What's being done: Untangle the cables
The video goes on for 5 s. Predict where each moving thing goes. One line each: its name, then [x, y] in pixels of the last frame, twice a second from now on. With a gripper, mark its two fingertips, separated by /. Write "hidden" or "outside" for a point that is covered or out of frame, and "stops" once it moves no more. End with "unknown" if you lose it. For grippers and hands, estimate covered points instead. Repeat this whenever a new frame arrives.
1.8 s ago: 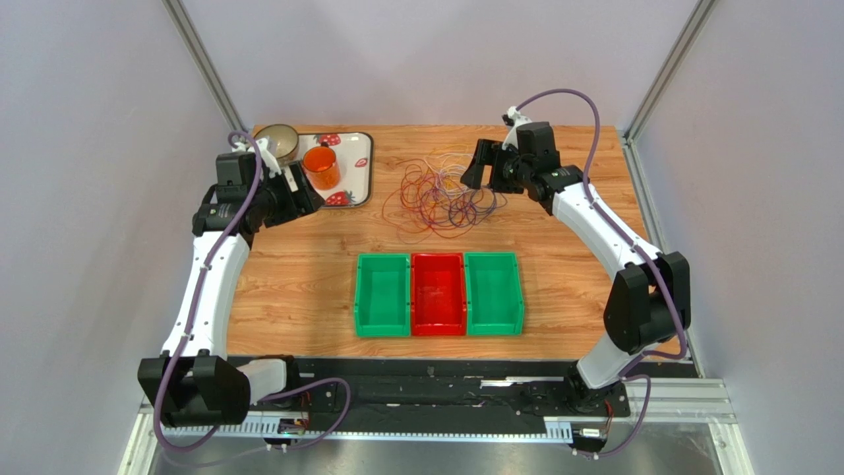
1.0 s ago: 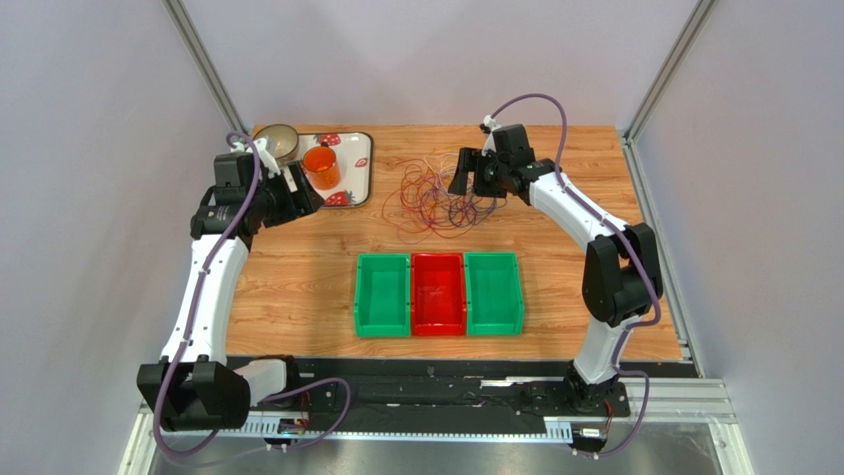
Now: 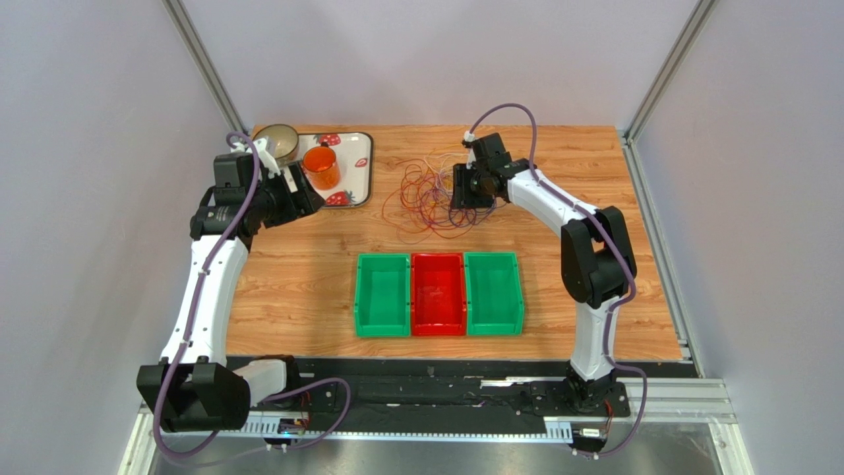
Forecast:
red cable: [446, 201] [446, 193] [465, 115] [465, 100] [477, 78] [475, 77] [479, 82] [478, 86] [473, 91] [464, 108] [458, 153]
dark purple cable: [470, 206] [472, 205] [482, 205] [490, 207] stops
robot's left gripper: [295, 212]/[323, 202] [295, 212]/[323, 202] [296, 212]/[324, 202] [329, 212]/[356, 208] [392, 187]/[418, 190] [449, 184]/[474, 190] [472, 181]/[482, 184] [485, 168]/[485, 168] [480, 107]/[480, 107] [464, 128]/[464, 128] [448, 195]/[448, 195]
robot's right gripper: [453, 206]/[467, 206] [457, 160]/[457, 160] [490, 45]/[491, 45] [464, 83]/[465, 83] outside outside [502, 2]/[502, 2] [503, 17]/[504, 17] [513, 23]/[514, 23] [510, 45]/[511, 45] [517, 93]/[517, 93]

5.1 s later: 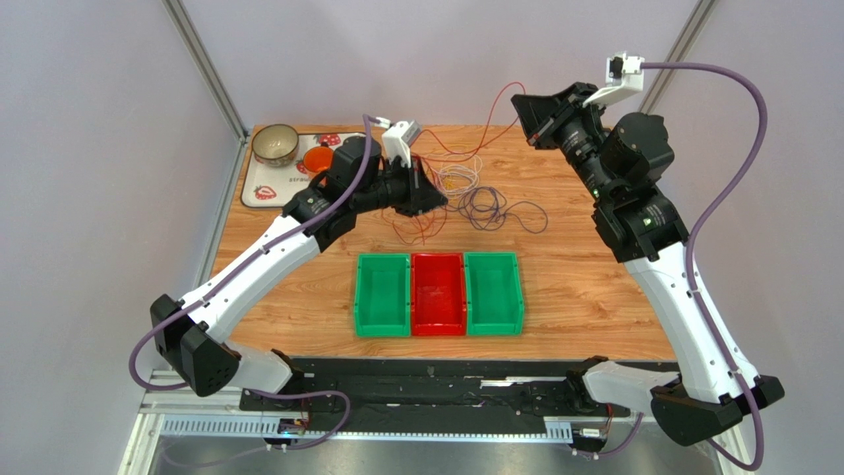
red cable: [458, 161] [461, 198] [464, 224] [462, 238] [460, 246] [445, 249] [438, 259] [443, 278] [438, 288] stops
robot's left gripper: [448, 200]/[448, 200] [457, 241]/[457, 241] [459, 269]/[459, 269] [447, 285]/[451, 285] [419, 284]/[438, 287] [352, 235]/[376, 240] [322, 235]/[347, 239] stops
robot's right gripper: [517, 96]/[517, 97] [509, 137]/[510, 137] [507, 159]/[508, 159] [501, 178]/[502, 178] [505, 182]/[505, 182] [465, 204]/[465, 204] [445, 214]/[445, 214] [465, 243]/[466, 243] [449, 259]/[449, 259] [453, 258]/[453, 258] [476, 242]/[476, 241]

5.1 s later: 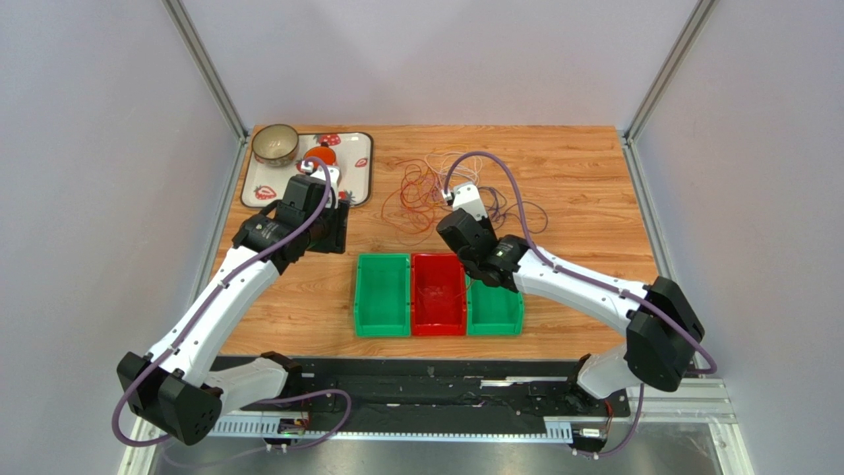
robot's right gripper: [481, 236]/[482, 236] [473, 240]/[473, 240] [442, 262]/[443, 262] [437, 273]/[437, 272] [433, 262]/[443, 257] [439, 257]/[453, 249] [421, 200]/[432, 197] [406, 171]/[418, 171] [404, 164]/[416, 168] stops

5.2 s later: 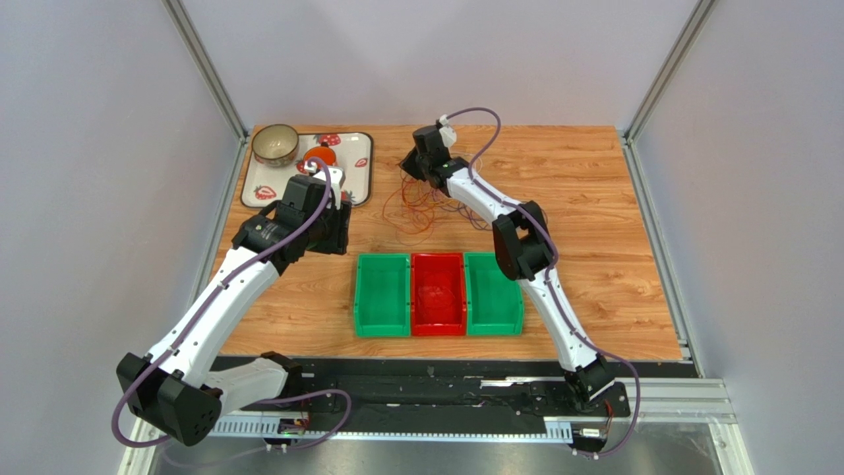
red cable: [422, 191] [415, 172] [410, 142] [415, 117] [431, 100] [439, 122] [450, 173] [454, 194] [447, 204] [433, 209] [424, 229]
robot's left gripper: [326, 238]/[346, 241] [325, 237]/[345, 240] [323, 237]/[344, 240] [323, 237]/[345, 240] [323, 237]/[344, 240] [319, 237]/[341, 241] [319, 238]/[340, 242] [337, 239]/[360, 243] [326, 187]/[363, 191] [287, 197]/[327, 191] [283, 192]/[321, 186]
robot's right gripper: [404, 164]/[405, 164] [394, 119]/[395, 119] [393, 63]/[393, 63] [396, 64]/[397, 64] outside [427, 59]/[427, 59] [439, 107]/[440, 107] [448, 148]/[448, 148] [440, 158]/[441, 158] [426, 180]/[426, 180] [405, 211]/[405, 211]

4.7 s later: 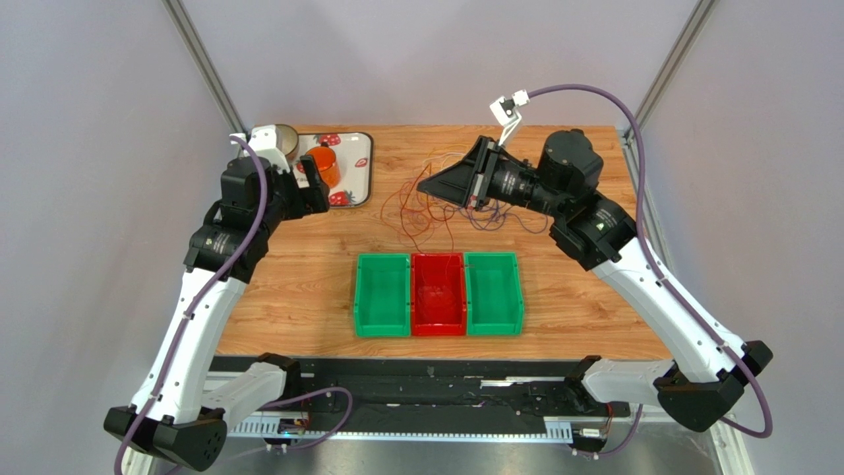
red cable: [429, 212] [421, 238] [426, 260] [434, 278] [437, 290] stops
robot's left gripper: [285, 193]/[326, 187] [283, 192]/[322, 187] [292, 204]/[328, 200] [304, 207]/[336, 204] [349, 215]/[373, 216] [410, 237]/[422, 239] [428, 252]/[435, 254] [424, 270]/[430, 271] [419, 274]/[425, 275] [413, 271]/[418, 271] [419, 275]/[423, 276]
robot's right gripper: [418, 185]/[418, 185] [406, 221]/[407, 221] [420, 240]/[420, 240] [441, 267]/[441, 267] [458, 288]/[458, 288] [473, 291]/[473, 291] [472, 287]/[473, 287] [450, 273]/[450, 272] [417, 273]/[417, 273] [409, 271]/[409, 271] [438, 266]/[439, 266]

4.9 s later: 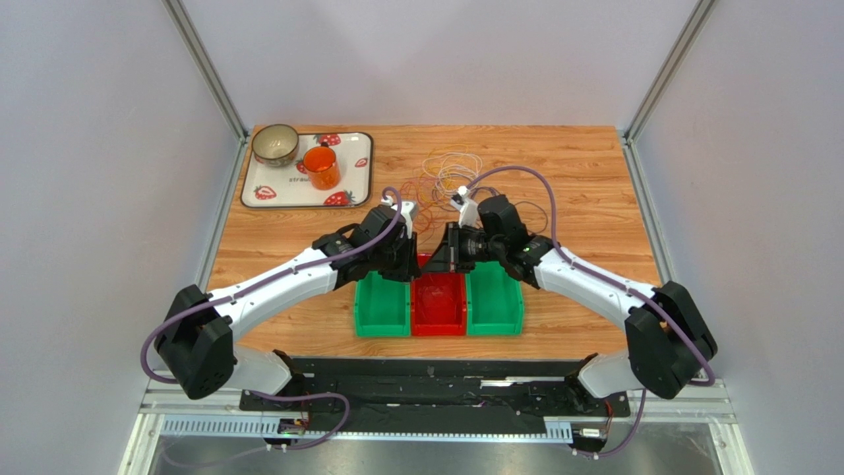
robot's left gripper: [416, 274]/[420, 275] [433, 282]/[437, 283] [448, 284]/[451, 285] [459, 287]/[463, 287] [429, 274]/[442, 276] [395, 254]/[410, 256] [385, 257]/[401, 258] [388, 262]/[401, 260] [398, 263]/[398, 263] [409, 262]/[409, 262] [436, 275]/[436, 275]
robot's right gripper: [422, 268]/[423, 268] [454, 277]/[455, 277] [466, 278]/[466, 278] [464, 277]/[464, 277] [444, 273]/[444, 273] [433, 282]/[433, 282] [430, 287]/[444, 287] [442, 274]/[460, 270] [445, 276]/[463, 272] [448, 275]/[464, 271] [455, 270]/[471, 266]

